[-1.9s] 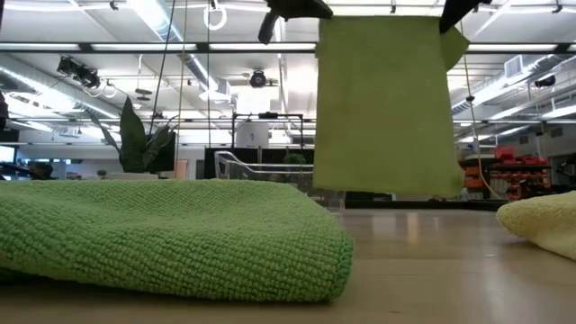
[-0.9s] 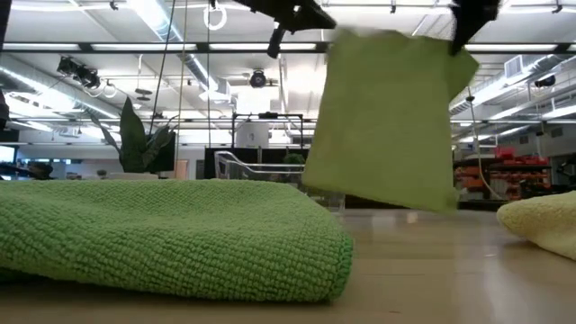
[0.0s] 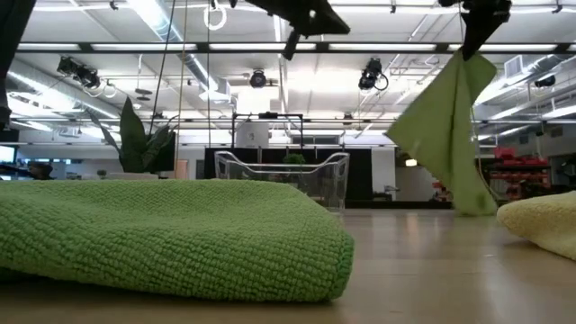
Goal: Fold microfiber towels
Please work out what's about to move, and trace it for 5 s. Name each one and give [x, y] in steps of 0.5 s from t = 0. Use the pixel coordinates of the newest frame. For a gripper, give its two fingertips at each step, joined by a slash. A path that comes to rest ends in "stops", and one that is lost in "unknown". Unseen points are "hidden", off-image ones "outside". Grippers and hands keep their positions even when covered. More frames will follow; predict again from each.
lime green microfiber towel: [451, 130] [455, 115] [440, 120] [436, 120] [416, 98] [420, 98] [417, 97] [419, 98] [417, 98] [417, 98] [420, 93]
robot's left gripper: [352, 35]/[353, 33] [374, 65]/[378, 54] [380, 56]/[384, 39] [387, 49]/[392, 32] [388, 70]/[394, 54] [385, 75]/[391, 60] [385, 79]/[390, 64] [391, 77]/[396, 63] [399, 67]/[400, 61] [400, 66]/[402, 59] [404, 49]/[404, 48]
robot's right gripper: [465, 59]/[465, 59] [451, 28]/[451, 28] [438, 26]/[438, 26] [430, 30]/[430, 30] [417, 5]/[417, 5] [416, 4]/[416, 4] [416, 4]/[416, 4] [416, 5]/[416, 5] [415, 4]/[415, 4] [414, 4]/[414, 4] [422, 0]/[422, 0]

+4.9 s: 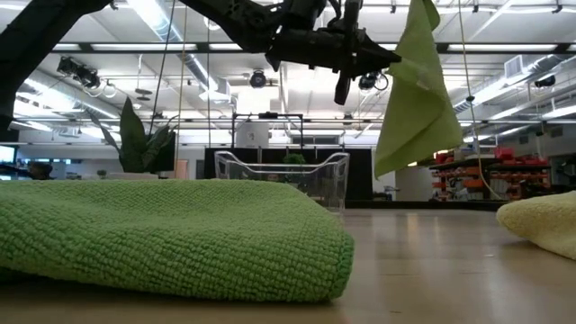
lime green microfiber towel: [417, 96] [433, 77] [421, 112] [413, 125] [405, 123] [404, 114] [433, 134] [460, 141] [474, 163] [471, 179] [462, 185]
robot's left gripper: [403, 56]/[403, 55] [383, 26]/[383, 26] [359, 41]/[359, 40] [355, 48]/[355, 48] [352, 42]/[352, 41] [357, 41]/[358, 41] [367, 53]/[367, 53] [381, 58]/[381, 58] [393, 92]/[393, 91] [371, 142]/[372, 142] [362, 159]/[363, 159]
robot's right gripper: [418, 4]/[418, 4] outside [461, 32]/[461, 32] [478, 58]/[478, 58] [468, 74]/[468, 74] [461, 66]/[461, 66] [506, 85]/[506, 85] [555, 84]/[555, 84] outside [531, 140]/[531, 140] [512, 161]/[512, 161]

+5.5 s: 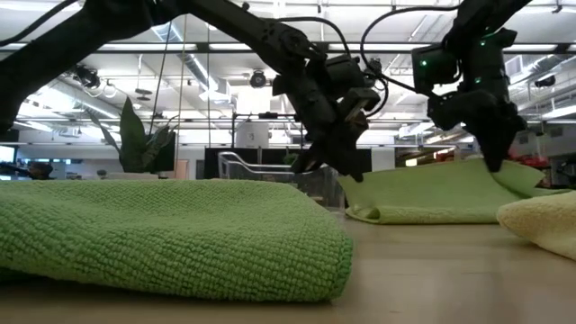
lime green microfiber towel: [453, 194] [453, 197] [454, 203] [455, 210] [455, 210] [455, 210] [454, 212] [438, 212] [422, 212] [417, 212] [417, 212]
robot's left gripper: [354, 185]/[354, 185] [354, 188]/[354, 187] [350, 185]/[358, 179] [383, 163]/[391, 156] [375, 189]/[379, 186] [373, 200]/[374, 200] [365, 222]/[366, 222] [337, 232]/[339, 232] [330, 203]/[331, 203] [346, 176]/[350, 175] [366, 180]/[370, 178]
robot's right gripper: [499, 172]/[499, 172] [494, 174]/[494, 174] [492, 180]/[497, 181] [482, 171]/[489, 172] [480, 149]/[487, 152] [471, 139]/[478, 143] [468, 139]/[475, 143] [484, 142]/[492, 145] [494, 134]/[500, 140] [485, 149]/[492, 157] [473, 168]/[481, 176]

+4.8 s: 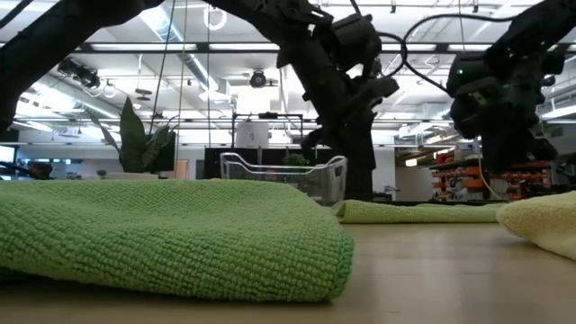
lime green microfiber towel: [417, 212] [417, 212] [416, 212] [411, 212] [403, 212] [399, 212] [399, 212] [398, 212] [395, 211] [392, 210] [390, 207]
robot's left gripper: [368, 171]/[372, 169] [363, 200]/[367, 198] [335, 214]/[339, 213] [310, 219]/[314, 219] [286, 217]/[288, 218] [288, 203]/[291, 203] [300, 195]/[303, 196] [304, 195]/[308, 195] stops
robot's right gripper: [487, 168]/[495, 176] [470, 169]/[479, 177] [471, 167]/[480, 175] [470, 167]/[478, 175] [446, 159]/[454, 167] [451, 173]/[460, 180] [469, 200]/[480, 208] [461, 207]/[471, 216] [445, 213]/[456, 222] [430, 210]/[439, 219] [420, 207]/[421, 208]

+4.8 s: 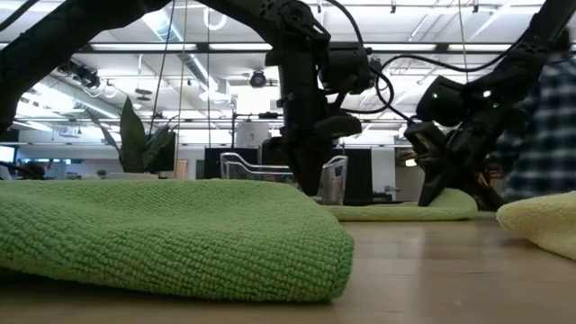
lime green microfiber towel: [390, 209] [391, 204] [400, 200] [395, 196] [379, 192] [358, 194] [336, 197] [313, 201] [305, 198] [296, 196] [294, 198]
robot's left gripper: [309, 194]/[312, 194] [308, 194]/[310, 194] [314, 156]/[316, 156] [316, 147]/[317, 147] [307, 115]/[308, 115] [287, 102]/[288, 101] [284, 100]/[285, 100] [282, 95]/[283, 95] stops
robot's right gripper: [421, 209]/[424, 212] [418, 194]/[418, 194] [438, 175]/[438, 175] [428, 155]/[428, 155] [389, 166]/[389, 166] [345, 162]/[345, 162] [317, 177]/[317, 177] [293, 192]/[294, 193] [280, 176]/[287, 187] [277, 170]/[284, 182] [278, 167]/[284, 178]

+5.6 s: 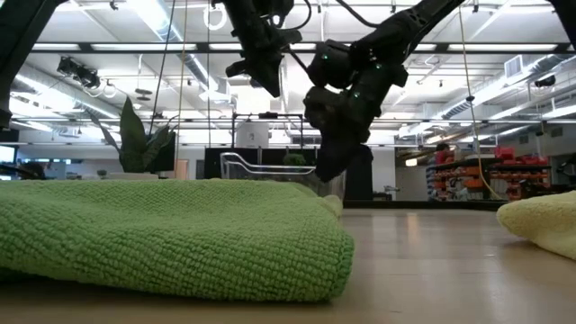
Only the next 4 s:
lime green microfiber towel: [292, 201] [292, 201] [292, 201] [308, 203] [363, 204] [399, 206] stops
robot's left gripper: [278, 96]/[279, 96] [278, 95]/[279, 94] [276, 90]/[278, 90] [279, 87]/[280, 86] [286, 79]/[287, 78] [307, 85]/[308, 84] [379, 96]/[380, 95] [432, 125]/[435, 122] [441, 137]/[443, 135]
robot's right gripper: [319, 175]/[324, 181] [323, 182]/[324, 183] [329, 194]/[330, 194] [353, 216]/[353, 216] [420, 218]/[420, 218] [453, 212]/[453, 212] [430, 212]/[430, 212] [421, 208]/[421, 208] [418, 207]/[418, 207]

